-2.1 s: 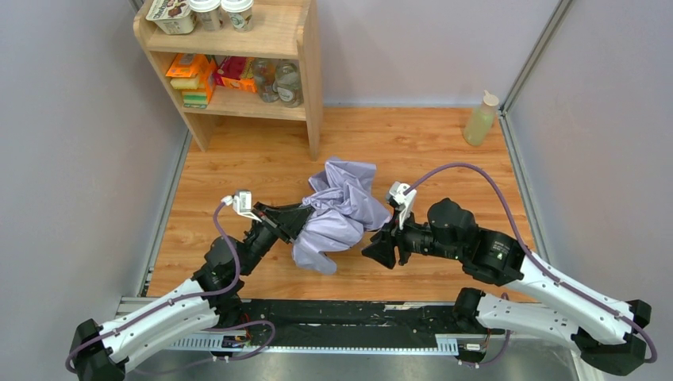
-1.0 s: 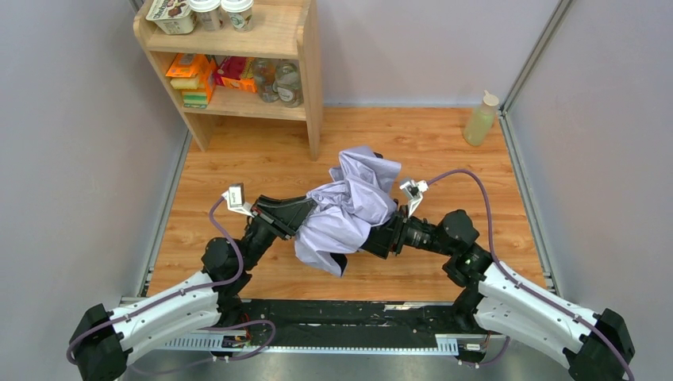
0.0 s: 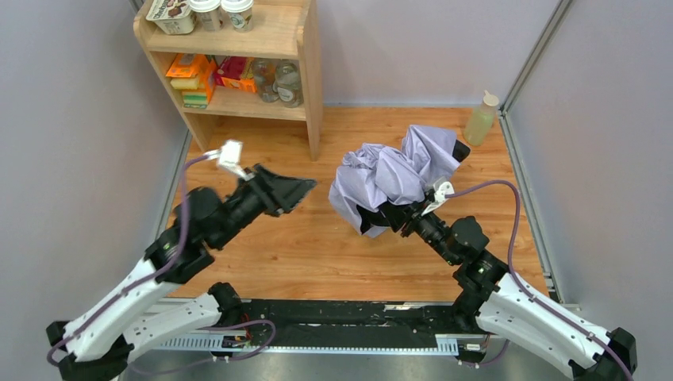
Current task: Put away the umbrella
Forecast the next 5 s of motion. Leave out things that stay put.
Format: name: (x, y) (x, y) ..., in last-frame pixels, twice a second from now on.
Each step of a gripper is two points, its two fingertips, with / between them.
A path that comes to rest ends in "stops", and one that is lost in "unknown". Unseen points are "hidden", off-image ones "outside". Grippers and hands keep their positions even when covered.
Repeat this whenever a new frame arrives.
lavender folding umbrella: (397, 177) (404, 174) (401, 177) (397, 182) (396, 186) (396, 187) (399, 187) (406, 184) (405, 187) (401, 190) (397, 196)
robot's left gripper: (306, 182)/(317, 180) (361, 197)/(375, 195) (370, 202)/(370, 202) (341, 219)/(341, 219) (321, 212)/(329, 225) (358, 203)/(376, 202) (369, 209)/(385, 208) (365, 198)/(365, 198) (357, 190)/(372, 209) (376, 195)/(379, 200) (372, 183)/(386, 204)
robot's right gripper: (379, 203)/(385, 198) (381, 197)/(388, 192) (382, 199)/(389, 195) (390, 202)/(396, 198) (389, 206)/(395, 202) (387, 205)/(393, 202) (388, 205)/(394, 201) (397, 197)/(403, 195) (390, 200)/(396, 198) stops

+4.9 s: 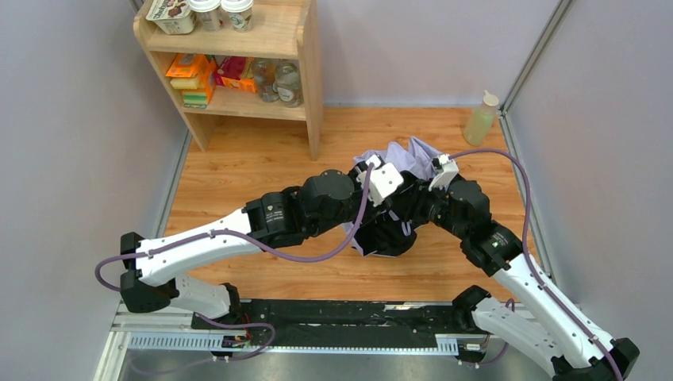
lavender folding umbrella: (397, 196) (397, 197) (402, 197) (407, 198) (412, 198) (406, 198) (407, 198) (397, 197) (387, 196) (377, 204) (368, 211)
robot's left gripper: (373, 182)/(385, 199) (373, 194)/(388, 213) (378, 199)/(383, 205) (365, 173)/(365, 173) (332, 173)/(355, 189) (363, 179)/(381, 201) (358, 171)/(358, 171) (336, 181)/(336, 181) (330, 219)/(346, 234) (275, 196)/(288, 215) (320, 190)/(338, 198)
robot's right gripper: (388, 202)/(394, 201) (389, 204)/(395, 203) (389, 202)/(395, 202) (403, 196)/(410, 198) (406, 196)/(413, 197) (395, 201)/(402, 201) (399, 199)/(406, 200) (393, 202)/(398, 203) (390, 198)/(393, 194) (380, 222)/(380, 215) (381, 228)/(381, 220)

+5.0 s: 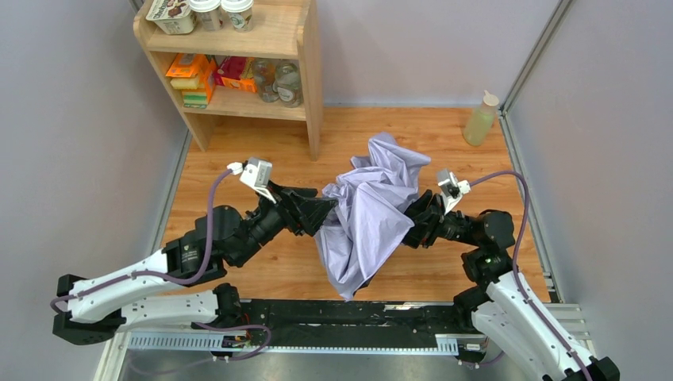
lavender folding umbrella: (368, 211) (356, 212) (337, 214) (324, 218) (333, 230) (334, 249) (333, 262) (363, 222) (401, 199) (420, 173) (443, 139)
robot's left gripper: (319, 190)/(337, 198) (344, 184)/(353, 187) (339, 187)/(340, 188) (324, 194)/(327, 196) (344, 207)/(346, 210) (368, 212)/(369, 216) (375, 220)/(375, 225) (308, 175)/(326, 184) (340, 204)/(358, 213) (340, 224)/(344, 230) (290, 200)/(312, 204)
robot's right gripper: (381, 228)/(381, 220) (379, 230)/(378, 223) (383, 231)/(390, 209) (390, 226)/(404, 205) (350, 243)/(359, 213) (336, 251)/(339, 221) (340, 255)/(339, 246) (363, 214)/(369, 208) (371, 204)/(377, 199) (377, 227)/(381, 221) (399, 151)/(406, 145)

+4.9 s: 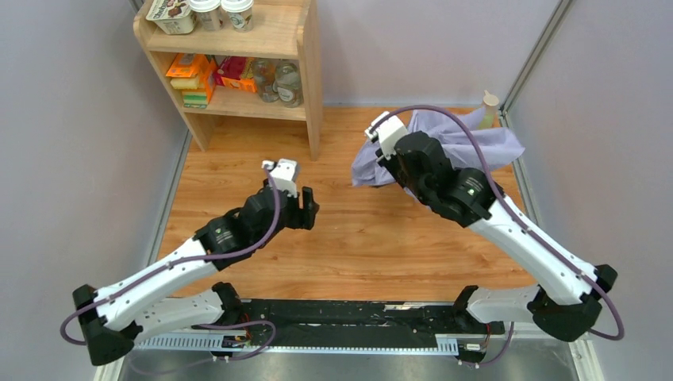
lavender folding umbrella: (437, 149) (388, 180) (371, 205) (358, 222) (355, 224) (355, 224) (356, 225) (361, 225) (358, 221) (351, 223) (347, 223)
robot's left gripper: (296, 199)/(319, 205) (278, 222)/(295, 222) (288, 241)/(298, 238) (302, 256)/(313, 242) (304, 247)/(308, 230) (308, 245)/(314, 228) (315, 233)/(315, 232) (313, 240)/(313, 240) (312, 242)/(312, 242) (295, 247)/(304, 231) (304, 247)/(311, 229)
robot's right gripper: (396, 160)/(402, 155) (363, 199)/(365, 194) (346, 249)/(347, 243) (324, 260)/(325, 256) (323, 260)/(324, 255) (322, 258)/(323, 254) (325, 254)/(327, 250) (324, 265)/(338, 238) (332, 260)/(345, 241) (326, 248)/(328, 246) (326, 247)/(327, 246)

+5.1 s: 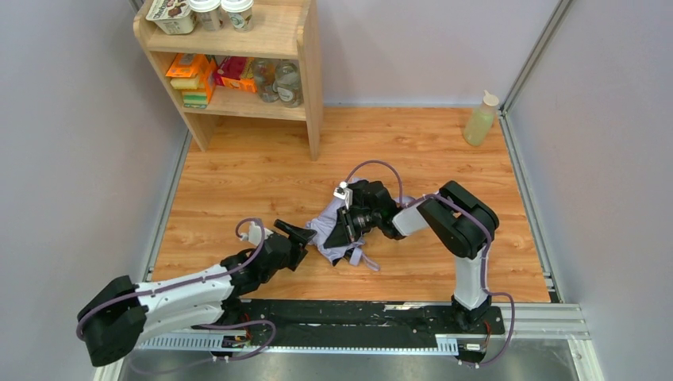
lavender folding umbrella: (347, 223) (348, 222) (347, 225) (359, 227) (360, 226) (356, 231) (351, 226) (334, 226) (338, 225) stops
robot's left gripper: (307, 248)/(314, 230) (317, 241)/(324, 223) (319, 236)/(321, 229) (321, 245)/(325, 237) (318, 249)/(322, 239) (313, 254)/(317, 245) (309, 252)/(313, 243) (288, 238)/(292, 221) (306, 245)/(312, 226) (309, 256)/(318, 236) (321, 245)/(324, 237)
robot's right gripper: (326, 247)/(327, 247) (326, 246)/(327, 245) (326, 246)/(327, 245) (331, 267)/(347, 241) (319, 250)/(338, 227) (320, 274)/(333, 247) (323, 258)/(326, 253) (317, 251)/(320, 248) (322, 249)/(323, 248) stops

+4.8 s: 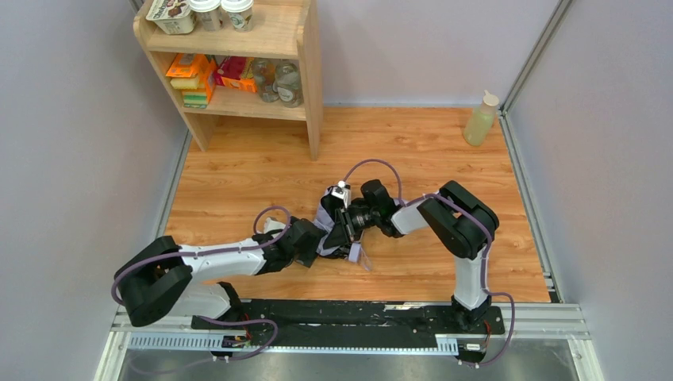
lavender folding umbrella: (342, 225) (342, 225) (344, 225) (344, 224) (339, 225) (335, 225) (324, 229) (324, 229) (331, 231) (336, 230) (339, 231)
robot's left gripper: (317, 252)/(324, 233) (322, 245)/(324, 237) (322, 247)/(325, 238) (311, 247)/(313, 238) (303, 254)/(305, 245) (300, 252)/(303, 243) (282, 246)/(286, 227) (296, 243)/(302, 223) (307, 236)/(309, 231) (312, 238)/(313, 235) (310, 244)/(312, 237)
robot's right gripper: (323, 247)/(325, 246) (319, 250)/(329, 242) (322, 265)/(334, 237) (313, 246)/(321, 236) (310, 265)/(323, 241) (315, 254)/(317, 250) (315, 250)/(317, 247) (317, 249)/(319, 248) (321, 249)/(324, 247) (313, 251)/(327, 226) (303, 255)/(316, 226)

